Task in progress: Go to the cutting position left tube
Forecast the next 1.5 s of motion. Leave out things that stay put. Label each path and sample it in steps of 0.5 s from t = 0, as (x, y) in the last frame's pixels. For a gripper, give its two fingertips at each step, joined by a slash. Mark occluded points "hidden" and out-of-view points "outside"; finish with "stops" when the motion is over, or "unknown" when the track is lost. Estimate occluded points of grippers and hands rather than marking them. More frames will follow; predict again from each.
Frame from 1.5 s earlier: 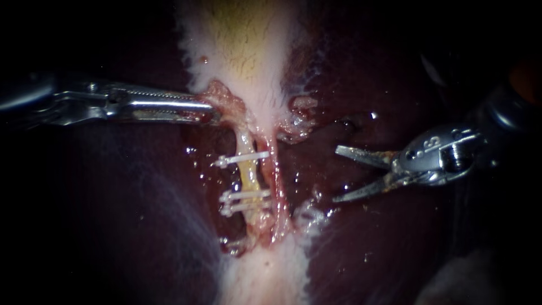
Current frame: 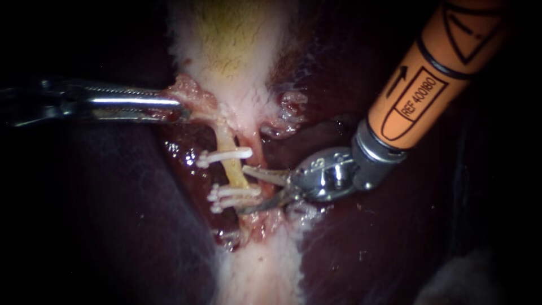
yellowish tube with white clips: (235, 176) (234, 176) (227, 177) (221, 178)
right gripper: (243, 169)/(238, 213) (225, 173)/(228, 216) (201, 176)/(205, 220) (180, 177)/(183, 220)

